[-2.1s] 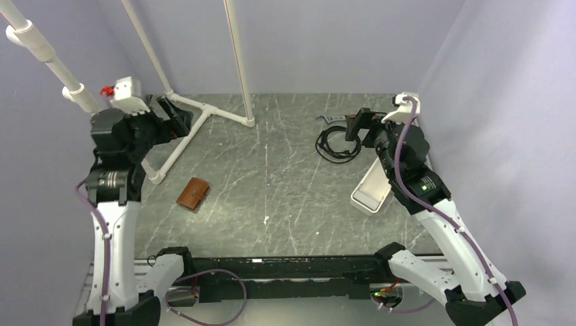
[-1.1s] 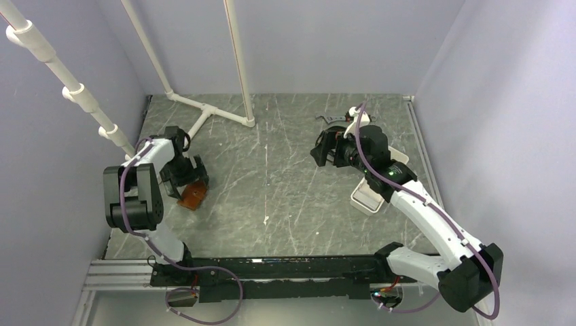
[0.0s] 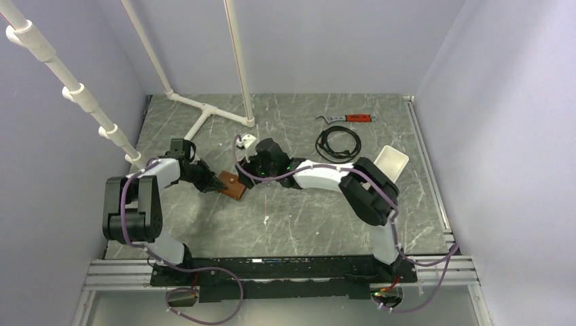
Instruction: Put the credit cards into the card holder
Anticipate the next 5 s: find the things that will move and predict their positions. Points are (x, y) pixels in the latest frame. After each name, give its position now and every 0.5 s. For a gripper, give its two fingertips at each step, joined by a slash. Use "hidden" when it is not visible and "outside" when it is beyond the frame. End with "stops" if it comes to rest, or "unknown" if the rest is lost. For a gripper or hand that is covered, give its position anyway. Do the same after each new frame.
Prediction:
brown leather card holder: (231, 185) (230, 185) (233, 184) (244, 171) (237, 178) (232, 183) (236, 181) (242, 179) stops
robot's left gripper: (226, 186)/(226, 186) (225, 187)/(225, 187) (224, 187)/(224, 187) (217, 189)/(224, 182) (217, 184)/(230, 168) (214, 190)/(227, 174) (218, 192)/(228, 180) (224, 188)/(237, 177) (231, 183)/(245, 172) (234, 183)/(246, 174) (230, 182)/(239, 174)
robot's right gripper: (239, 181)/(248, 170) (228, 179)/(229, 176) (235, 169)/(235, 169) (249, 154)/(249, 154) (236, 159)/(236, 159) (240, 159)/(240, 159) (267, 163)/(267, 163) (263, 162)/(277, 157) (250, 171)/(255, 166) (243, 185)/(243, 185) (251, 178)/(257, 175)

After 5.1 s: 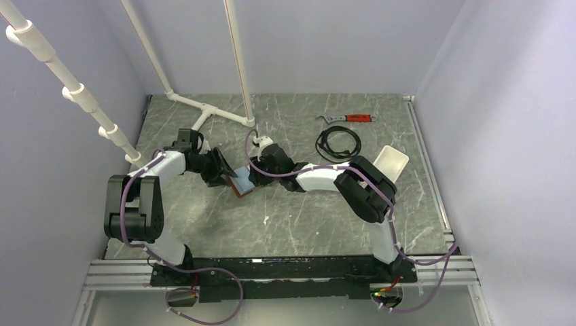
robot's left gripper: (228, 183)/(236, 176) (228, 187)/(234, 181) (227, 189)/(233, 183) (227, 189)/(233, 184) (229, 183)/(235, 177) (239, 174)/(244, 168) (251, 167)/(257, 161) (251, 171)/(260, 162) (252, 172)/(260, 166) stops
robot's right gripper: (249, 178)/(257, 175) (246, 183)/(257, 176) (236, 185)/(251, 173) (240, 184)/(250, 177) (246, 181)/(255, 177) (247, 181)/(254, 178) (252, 177)/(265, 174) (261, 174)/(271, 171) (262, 175)/(265, 173) (263, 175)/(264, 174) (262, 176)/(269, 174)

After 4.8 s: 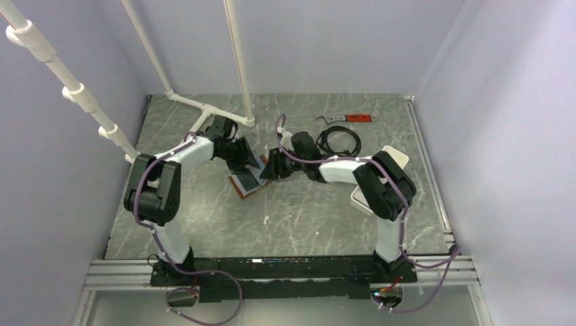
robot's left gripper: (250, 172)/(259, 167) (248, 174)/(257, 169) (247, 174)/(257, 169) (245, 175)/(256, 169) (244, 175)/(256, 170) (237, 180)/(253, 172) (230, 181)/(249, 173) (226, 192)/(236, 186) (223, 188)/(232, 184) (223, 187)/(229, 184) (217, 188)/(231, 183)
robot's right gripper: (261, 176)/(267, 174) (263, 177)/(273, 173) (261, 176)/(272, 171) (263, 180)/(276, 174) (265, 181)/(278, 174) (263, 176)/(274, 172) (260, 176)/(275, 170) (258, 176)/(272, 170) (262, 170)/(277, 165) (253, 175)/(268, 170) (255, 176)/(272, 171)

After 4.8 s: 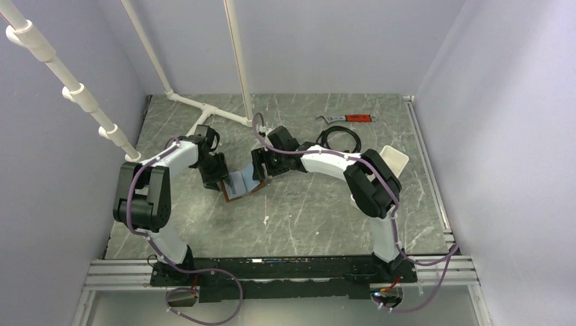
white rectangular tray: (380, 179) (380, 179) (380, 179) (380, 179) (380, 179) (380, 179) (380, 179) (380, 179) (381, 178) (374, 166) (372, 164)
black credit card: hidden (365, 199) (365, 199) (365, 199) (365, 199) (365, 199) (365, 199) (365, 199) (367, 198) (357, 184) (353, 180)
robot's left gripper: (220, 189)/(230, 185) (217, 175)/(236, 169) (238, 161)/(258, 160) (242, 169)/(260, 168) (250, 171)/(267, 172) stops
robot's right gripper: (254, 178)/(270, 173) (276, 159)/(295, 155) (355, 160)/(377, 168) (347, 174)/(368, 167) (356, 203)/(374, 190) (351, 203)/(367, 192) (353, 201)/(363, 192) (358, 209)/(375, 194) (351, 203)/(366, 191) (340, 181)/(361, 176) (337, 174)/(359, 175)

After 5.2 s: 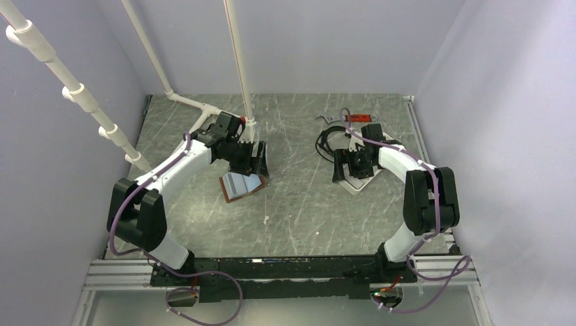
black credit card: (352, 180) (350, 181) (348, 181) (329, 173) (289, 155) (261, 151) (250, 166) (248, 172) (248, 176) stops
robot's left gripper: (251, 174)/(268, 176) (251, 175)/(269, 176) (251, 175)/(269, 176) (251, 175)/(268, 176) (233, 175)/(253, 174) (217, 187)/(234, 179) (219, 190)/(230, 184) (222, 189)/(230, 184) stops
robot's right gripper: (334, 180)/(353, 179) (335, 181)/(351, 180) (340, 181)/(348, 180) (348, 178)/(348, 178) (322, 131)/(322, 131) (254, 164)/(254, 164) (247, 167)/(247, 167) (249, 176)/(249, 176) (247, 176)/(247, 176) stops

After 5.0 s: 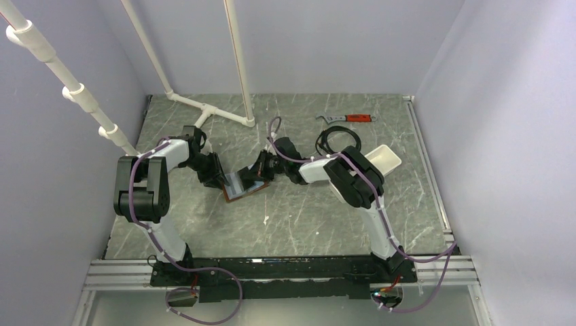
brown leather card holder: (245, 183) (246, 183) (247, 183) (248, 184) (248, 186) (248, 186) (248, 186) (252, 185) (255, 183) stops
black credit card: (247, 177) (247, 178) (247, 178) (248, 179) (250, 180) (251, 180) (251, 179) (253, 180) (255, 180) stops
robot's left gripper: (224, 188)/(229, 185) (225, 188)/(230, 185) (225, 190)/(231, 187) (224, 193)/(233, 187) (223, 198)/(230, 193) (224, 198)/(230, 195) (227, 198)/(231, 195) (227, 198)/(231, 195) (231, 198)/(235, 194) (237, 197)/(240, 194) (239, 193)/(242, 190)
robot's right gripper: (244, 178)/(244, 178) (244, 180)/(249, 181) (246, 183)/(250, 183) (244, 184)/(245, 184) (245, 185)/(253, 186) (252, 185)/(257, 185) (248, 186)/(248, 186) (247, 185)/(256, 186) (247, 181)/(263, 178) (247, 182)/(265, 178) (255, 182)/(275, 177)

